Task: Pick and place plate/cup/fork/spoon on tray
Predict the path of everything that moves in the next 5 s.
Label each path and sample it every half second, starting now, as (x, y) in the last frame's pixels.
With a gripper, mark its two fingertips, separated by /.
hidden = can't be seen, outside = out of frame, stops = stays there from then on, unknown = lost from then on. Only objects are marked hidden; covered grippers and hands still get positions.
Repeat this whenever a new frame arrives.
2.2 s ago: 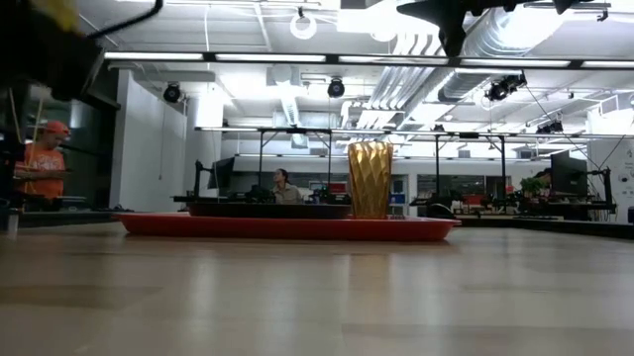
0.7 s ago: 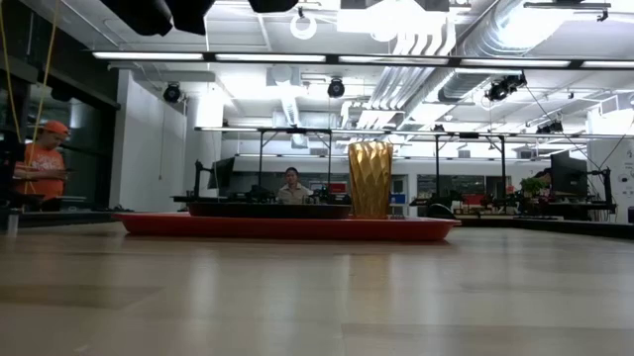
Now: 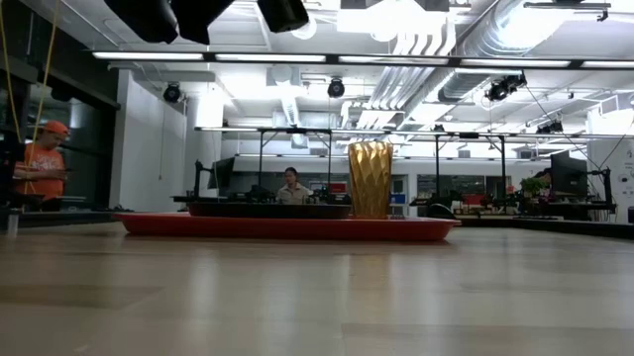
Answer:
black spoon: hidden hidden hidden hidden (419, 15) (374, 8) hidden hidden hidden hidden hidden
robot's right gripper: outside outside outside outside (455, 0)/(455, 1) outside outside outside outside outside outside

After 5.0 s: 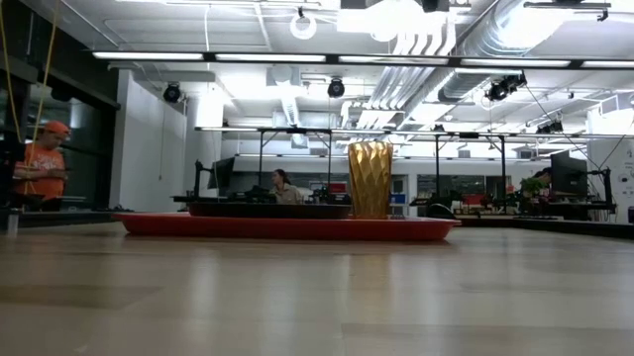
black spoon: hidden hidden (339, 32) (346, 33) (369, 45) (417, 94) (413, 119) (400, 117) (400, 117) stops
robot's left gripper: outside (308, 16)/(308, 16) (330, 28)/(330, 28) (330, 23)/(330, 22) (320, 20)/outside outside outside stops
robot's right gripper: outside outside/(344, 14) (329, 7)/(331, 42) (331, 26)/(331, 28) (360, 50)/(360, 50) (436, 117)/(436, 117) (398, 122)/(398, 122) stops

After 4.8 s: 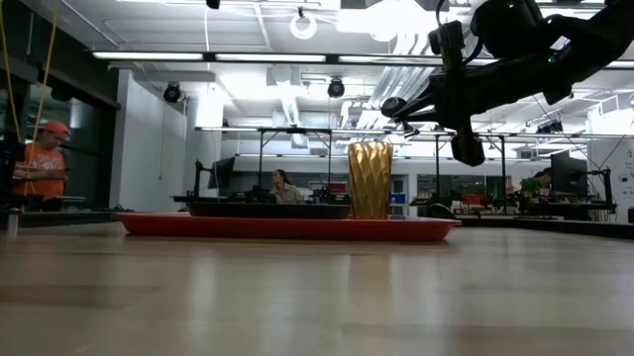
black spoon: (400, 117) (389, 112) (376, 181) (374, 198) (378, 215) (379, 216) (380, 217) stops
robot's right gripper: (395, 119)/(395, 119) (384, 113)/(384, 113) (374, 179)/(374, 179) (371, 199)/(371, 199) (375, 219)/(375, 219) (376, 221)/(376, 221) (380, 224)/(380, 225) (371, 217)/(386, 230) (376, 211)/(391, 225) (401, 167)/(414, 180) (435, 58)/(439, 78)

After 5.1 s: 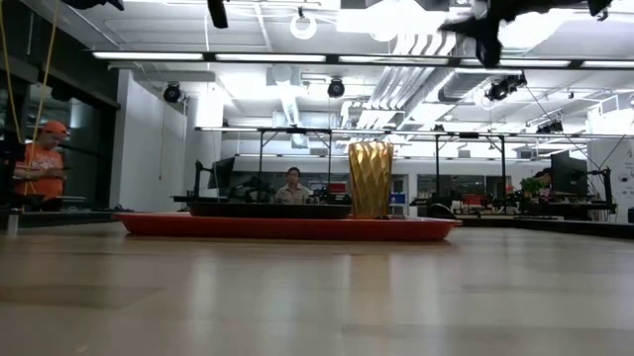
robot's left gripper: outside outside outside outside outside outside outside outside outside outside (149, 72)/(149, 72)
robot's right gripper: (432, 14)/(432, 37) outside outside outside outside outside outside outside stops

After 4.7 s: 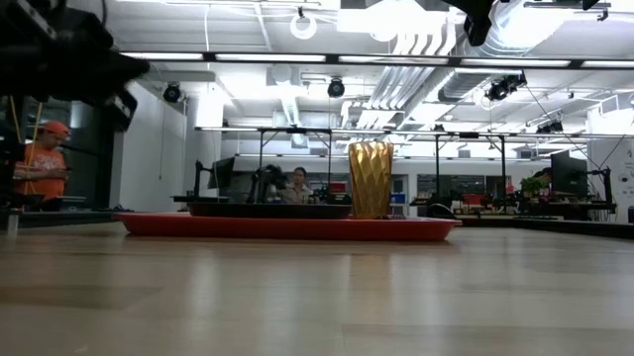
robot's left gripper: (148, 54)/(148, 54) (149, 71)/(149, 71) stops
robot's right gripper: outside outside outside outside outside outside outside outside (523, 6)/(505, 30) (508, 62)/(494, 81) (503, 84)/(492, 100)

